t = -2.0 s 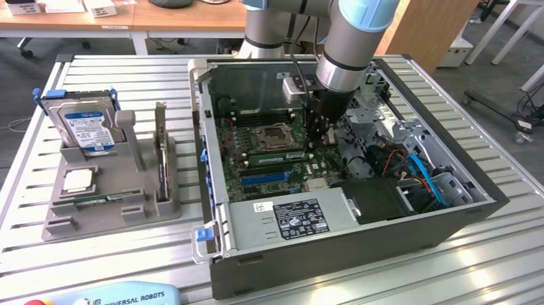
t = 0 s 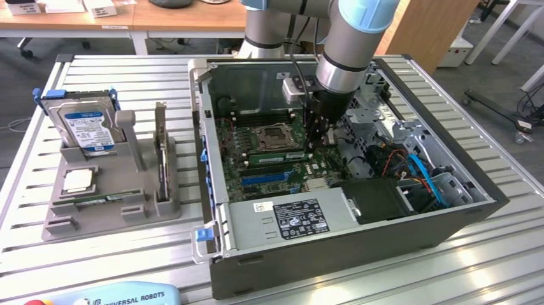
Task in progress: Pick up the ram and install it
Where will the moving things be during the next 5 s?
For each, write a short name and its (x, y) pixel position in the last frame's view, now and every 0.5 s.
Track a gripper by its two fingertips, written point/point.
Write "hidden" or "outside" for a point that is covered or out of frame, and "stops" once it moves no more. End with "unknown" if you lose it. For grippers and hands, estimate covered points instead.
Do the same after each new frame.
gripper: (308, 151)/(308, 151) (308, 151)/(308, 151) (308, 151)/(308, 151) (308, 151)/(308, 151) (308, 151)/(308, 151) (309, 148)/(309, 148) (311, 145)/(311, 145) (311, 144)/(311, 144) (309, 144)/(309, 144) (301, 145)/(301, 145) (293, 145)/(293, 146)

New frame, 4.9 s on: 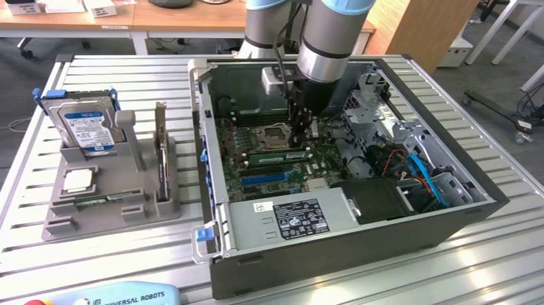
gripper: (295, 145)/(295, 145) (286, 146)/(286, 146) (277, 147)/(277, 147) (271, 148)/(271, 148) (268, 148)/(268, 148) stops

